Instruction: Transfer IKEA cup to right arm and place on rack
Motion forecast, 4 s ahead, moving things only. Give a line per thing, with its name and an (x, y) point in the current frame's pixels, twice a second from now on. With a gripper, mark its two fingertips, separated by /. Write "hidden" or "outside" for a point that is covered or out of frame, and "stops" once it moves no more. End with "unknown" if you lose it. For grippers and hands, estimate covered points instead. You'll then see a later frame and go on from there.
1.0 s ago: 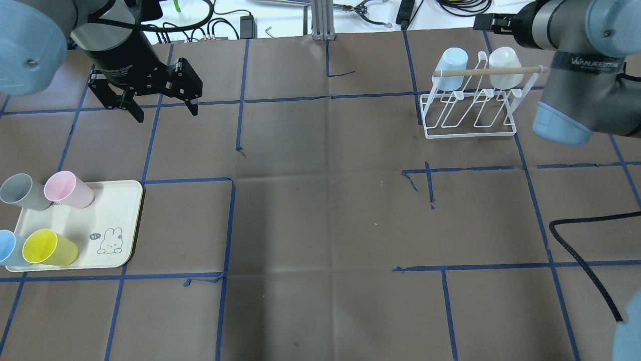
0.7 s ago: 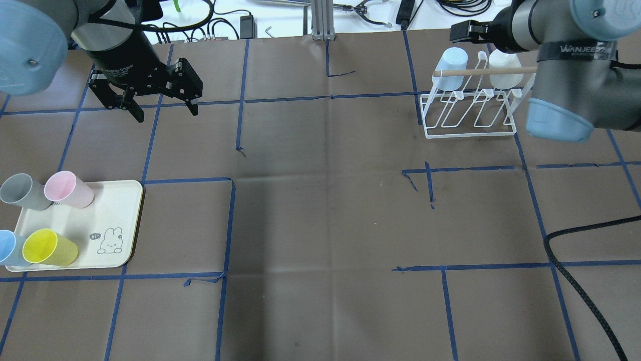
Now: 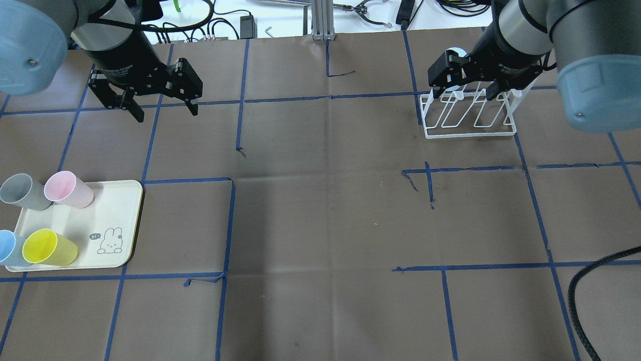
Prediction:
robot's right gripper: (436, 95)/(485, 98) (442, 116)/(494, 118) (437, 108)/(490, 109) (433, 112)/(487, 110) stops

